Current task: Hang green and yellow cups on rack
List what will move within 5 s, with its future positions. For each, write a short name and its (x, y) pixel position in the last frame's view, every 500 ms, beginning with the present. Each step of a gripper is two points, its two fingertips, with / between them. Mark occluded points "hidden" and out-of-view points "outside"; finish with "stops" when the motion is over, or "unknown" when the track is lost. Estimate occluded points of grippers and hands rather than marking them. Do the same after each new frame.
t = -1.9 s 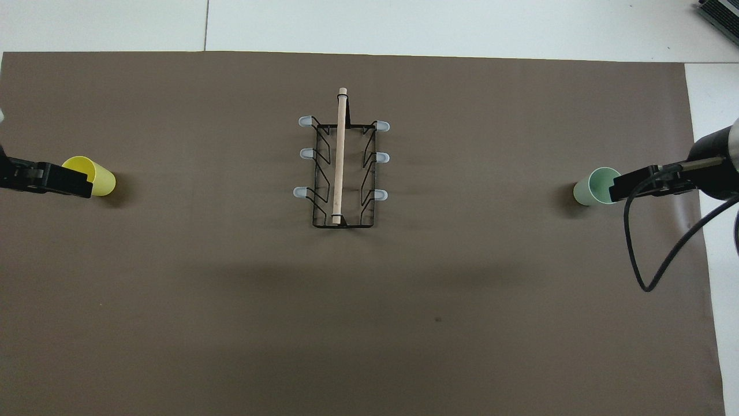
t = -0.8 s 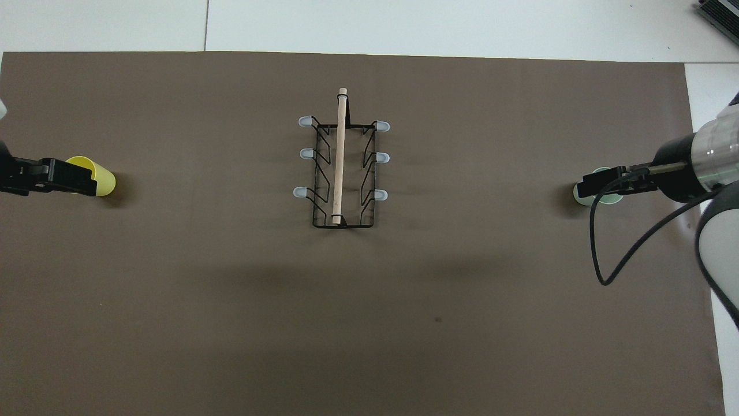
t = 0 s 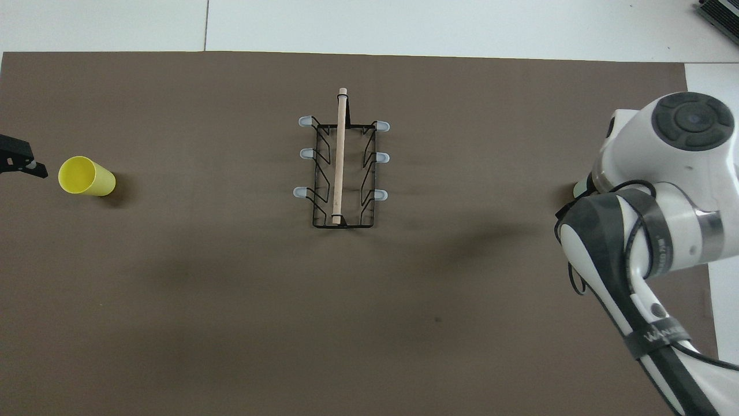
yellow cup: (88, 177) (88, 177) (88, 177) (88, 177) (88, 177) (88, 177) (88, 177) (89, 174) (94, 169) (79, 151) (77, 135)
pale green cup: (599, 187) hidden (599, 187) (599, 187) (599, 187) (601, 188) (608, 187) (616, 188) (635, 174) (660, 164) hidden
robot's left gripper: (37, 166)/outside (44, 131)/(13, 172) (37, 126)/(26, 169) (35, 137)/(37, 178) (41, 162)/(54, 199) (62, 172)/(82, 205) (79, 170)/(104, 196) (89, 161)/(116, 190) (97, 158)/(117, 178) (82, 139)/(102, 163) (85, 115)/(100, 146)
robot's right gripper: (608, 190)/(569, 218) (620, 166)/(604, 210) (588, 159)/(592, 202) (567, 159)/(580, 197) (563, 177)/(580, 213) (578, 179)/(596, 215) (595, 173)/(614, 208) (607, 177)/(621, 200) (620, 164)/(634, 187) (655, 141)/(663, 169) (619, 159)/(615, 189)

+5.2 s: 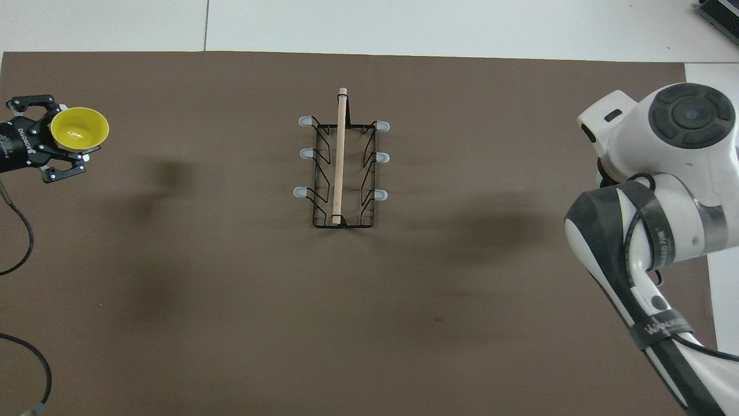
yellow cup: (78, 129) (112, 137) (162, 143) (221, 137) (251, 144) (269, 159) (280, 169) (297, 192) (306, 201) stops
pale green cup: hidden (581, 178) (543, 148) (524, 141) (476, 158) (420, 185) (397, 195) (382, 201) stops
robot's left gripper: (79, 114)/(93, 146) (113, 112)/(111, 148) (168, 116)/(150, 146) (231, 114)/(207, 136) (269, 125)/(243, 140) (285, 141)/(259, 154) (292, 147)/(267, 159) (310, 163)/(285, 175) (310, 177)/(282, 191) (319, 176)/(280, 197) (304, 170)/(259, 188)
robot's right gripper: (603, 161)/(596, 190) (556, 154)/(542, 183) (524, 116)/(508, 145) (514, 103)/(495, 130) (464, 129)/(443, 153) (417, 154)/(397, 175) (392, 169)/(372, 190) (381, 170)/(362, 189) (376, 175)/(358, 194) (389, 172)/(360, 202) (402, 172)/(371, 200)

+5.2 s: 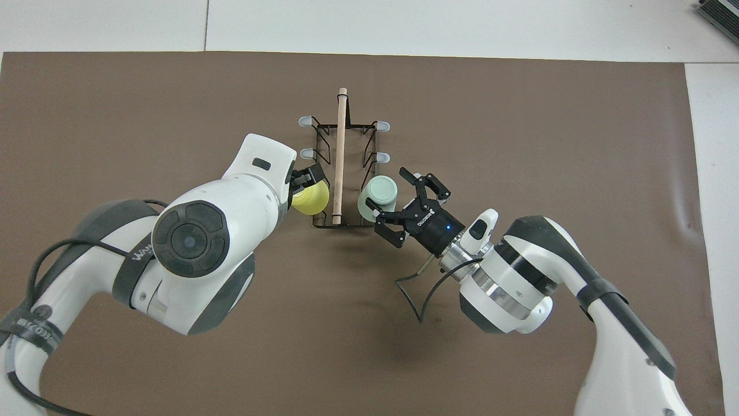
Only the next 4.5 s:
robot's left gripper: (290, 167)/(243, 182) (229, 154)/(176, 160) (169, 147)/(113, 147) (135, 155)/(79, 148) (116, 162)/(62, 152) (96, 168)/(41, 158) (89, 171)/(33, 161) (76, 176)/(18, 167) (68, 175)/(8, 165) (63, 177)/(2, 174)
robot's right gripper: (410, 172)/(376, 199) (420, 161)/(383, 191) (454, 124)/(419, 165) (502, 110)/(479, 160) (543, 127)/(526, 177) (573, 152)/(557, 201) (587, 167)/(568, 212) (652, 178)/(621, 218) (687, 195)/(641, 224) (686, 193)/(633, 215)

